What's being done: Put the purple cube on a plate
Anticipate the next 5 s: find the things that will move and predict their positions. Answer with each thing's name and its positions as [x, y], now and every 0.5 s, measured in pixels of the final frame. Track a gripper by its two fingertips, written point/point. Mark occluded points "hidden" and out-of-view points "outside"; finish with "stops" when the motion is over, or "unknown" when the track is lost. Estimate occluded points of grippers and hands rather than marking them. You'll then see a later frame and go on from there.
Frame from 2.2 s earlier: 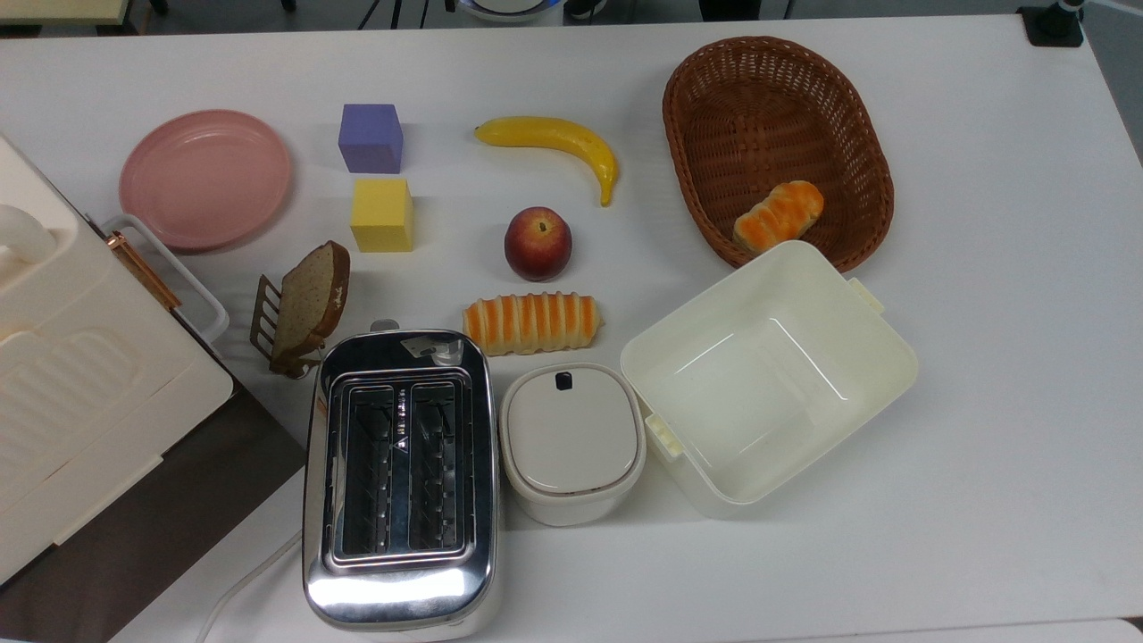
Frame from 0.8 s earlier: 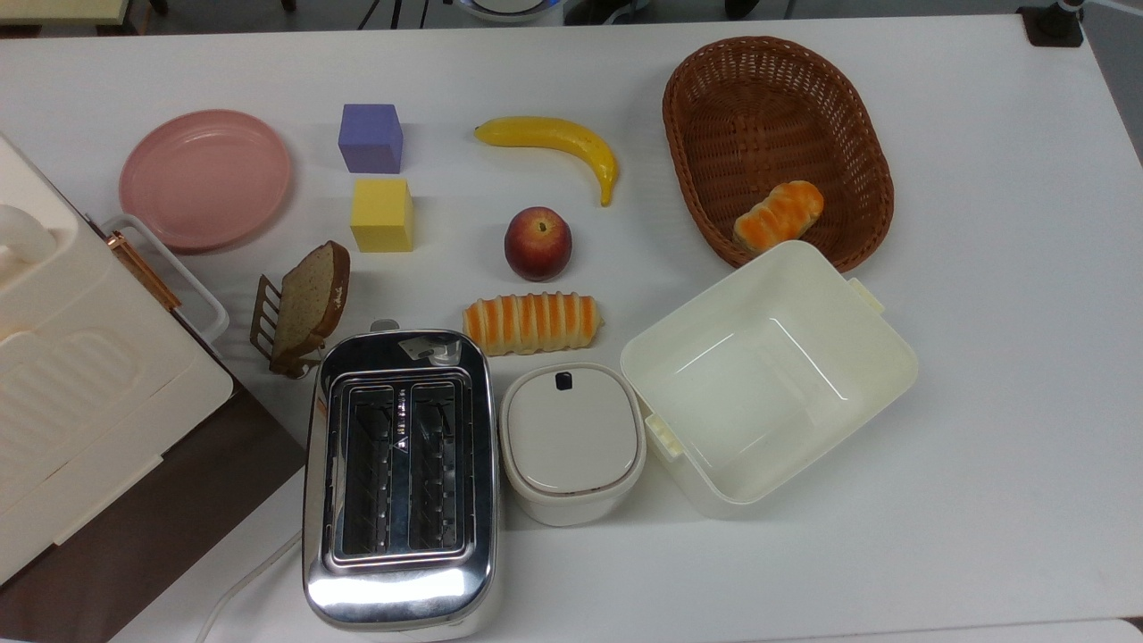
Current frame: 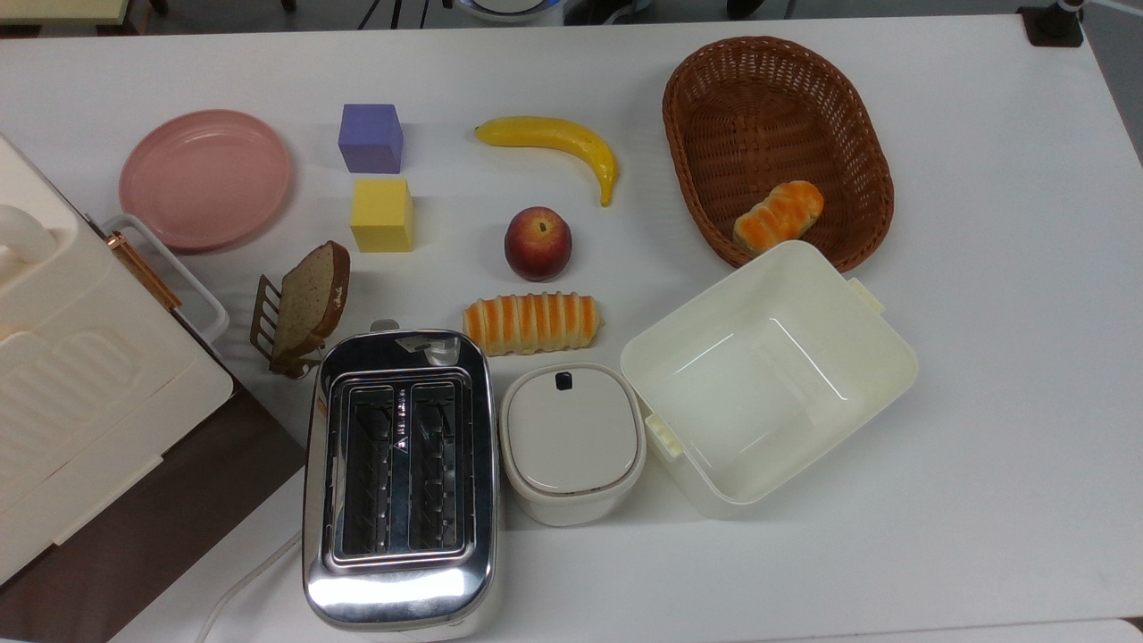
gripper: outside outside outside [367, 20]/[449, 29] [312, 63]/[389, 77] [308, 89]/[384, 100] [320, 103]/[394, 113] [343, 115]/[416, 126] [326, 118]/[399, 132] stops

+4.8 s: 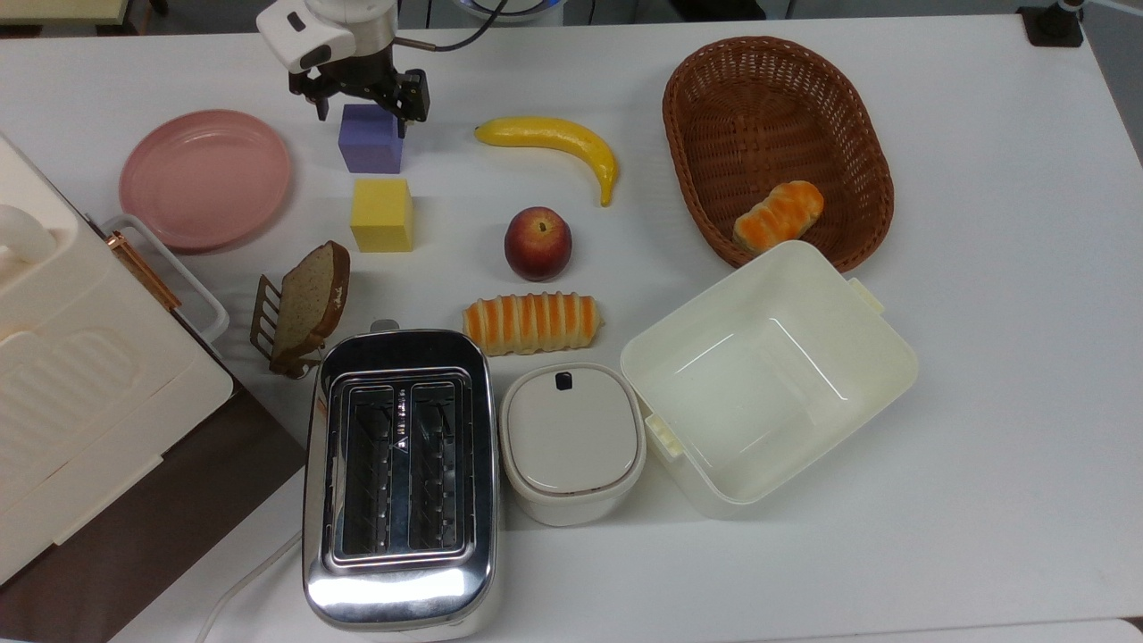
purple cube: [370, 138] [370, 138] [367, 140] [333, 141] [258, 130] [216, 121] [199, 120] [199, 121] [193, 167] [189, 182] [189, 182]
gripper: [327, 119]/[399, 134] [336, 130]/[406, 142] [351, 139]/[397, 146] [315, 139]/[361, 153] [235, 117]/[279, 138] [191, 108]/[230, 132] [182, 107]/[220, 130] [184, 109]/[222, 133] [172, 97]/[232, 134] [201, 94]/[267, 128] outside

